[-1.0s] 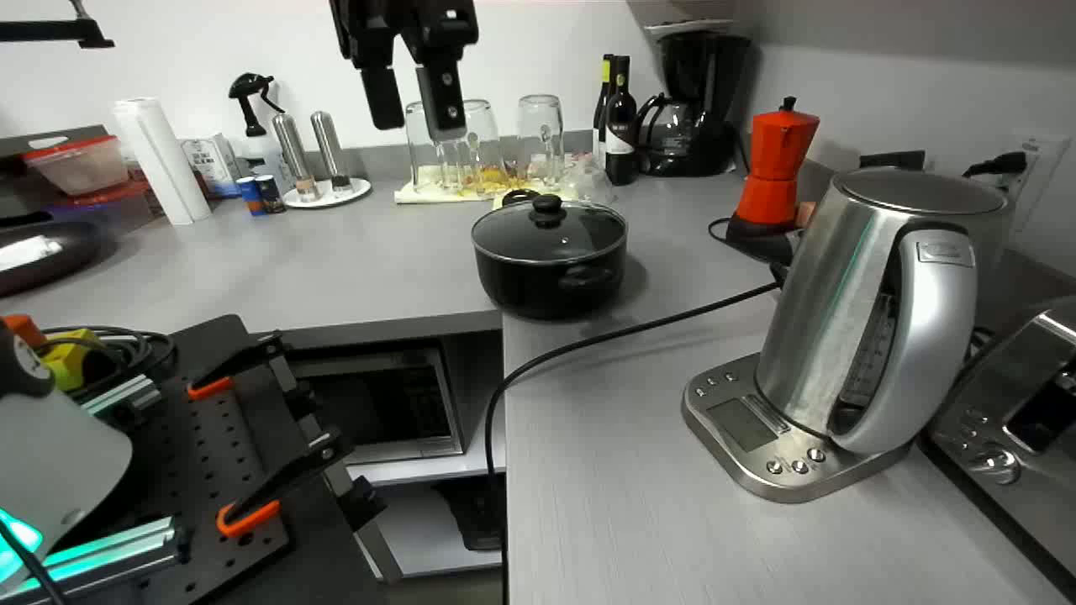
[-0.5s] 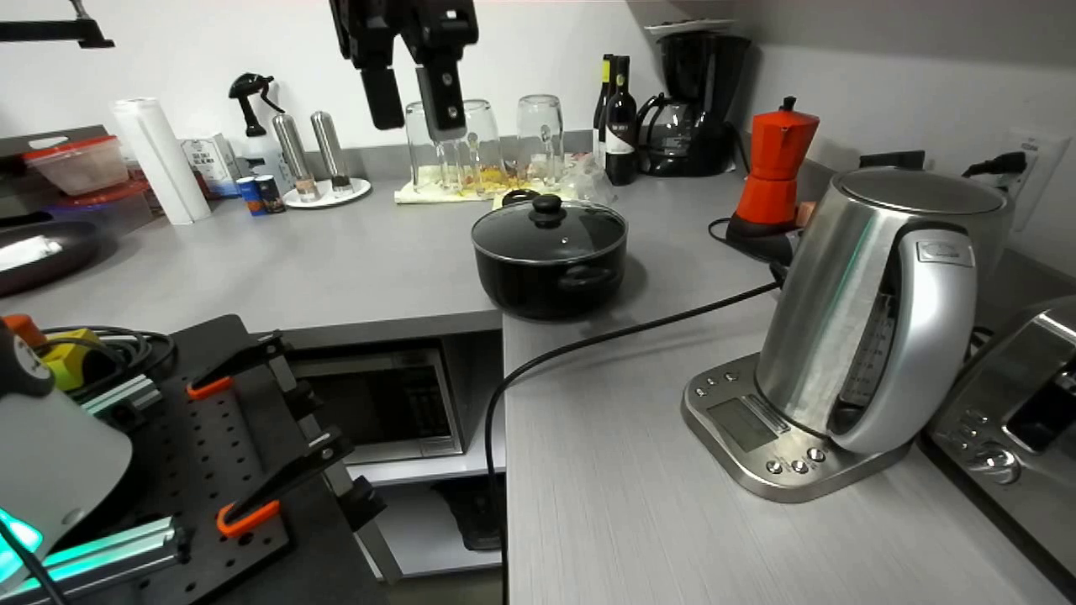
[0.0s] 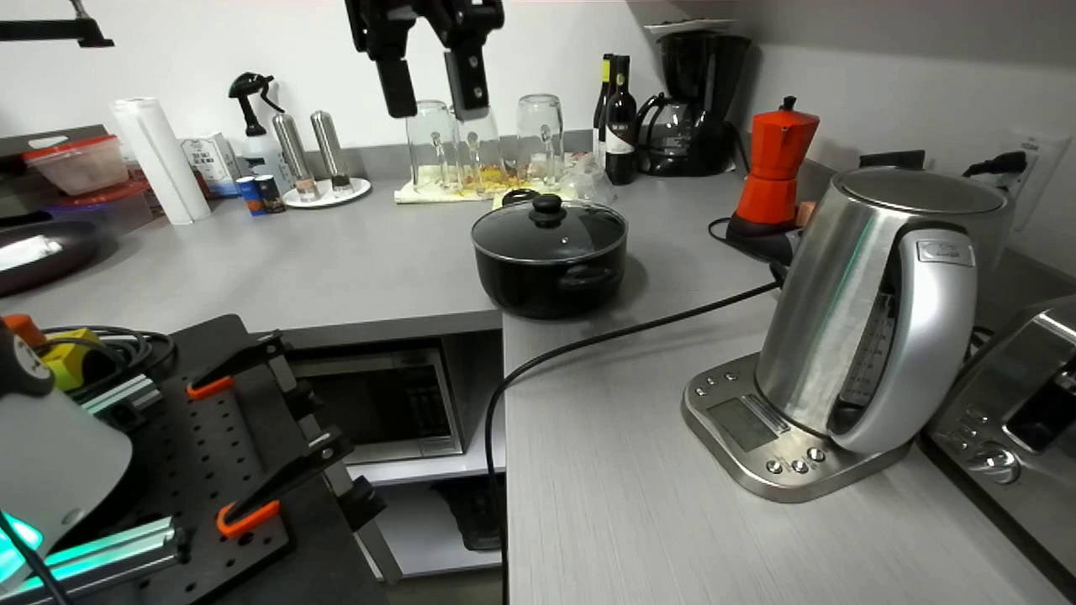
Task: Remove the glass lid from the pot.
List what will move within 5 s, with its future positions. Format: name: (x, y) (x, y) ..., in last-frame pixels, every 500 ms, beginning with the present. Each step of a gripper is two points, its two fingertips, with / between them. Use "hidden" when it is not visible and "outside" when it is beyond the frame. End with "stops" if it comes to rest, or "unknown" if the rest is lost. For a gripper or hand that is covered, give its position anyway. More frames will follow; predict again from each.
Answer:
glass pot lid with black knob: (548, 230) (548, 230) (548, 230) (548, 230) (548, 230) (548, 230) (548, 230) (548, 230) (549, 230) (552, 216) (530, 192)
gripper: (476, 125)/(412, 124) (544, 98)/(467, 109) (583, 116)/(510, 127) (581, 138)/(516, 146) (567, 170)/(507, 176) (568, 191)/(513, 197) (573, 195)/(520, 202) (572, 197)/(522, 205) (563, 208)/(536, 212) (566, 197)/(538, 202) (549, 163)/(520, 167)

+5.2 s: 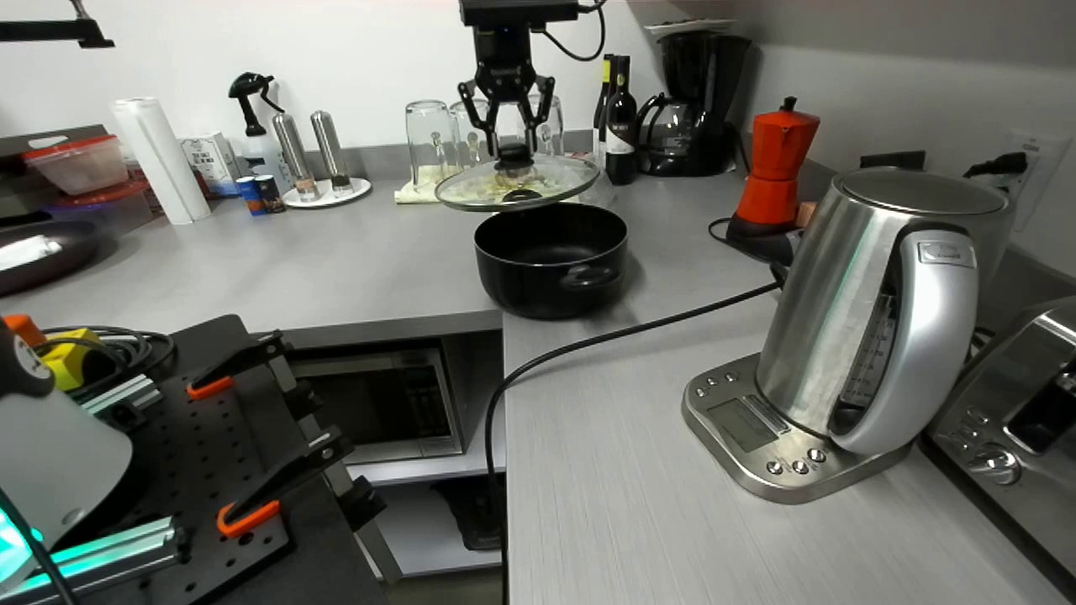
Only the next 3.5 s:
glass pot lid with black knob: (516, 181) (472, 195) (428, 209) (388, 224) (372, 245) (383, 266) (386, 276) (385, 277)
gripper: (529, 157)/(499, 161) (467, 162)/(437, 165) (433, 180)/(406, 182) (395, 201)/(369, 203) (378, 222)/(354, 223) (393, 253)/(371, 252) (393, 257)/(370, 256) (398, 247)/(353, 245)

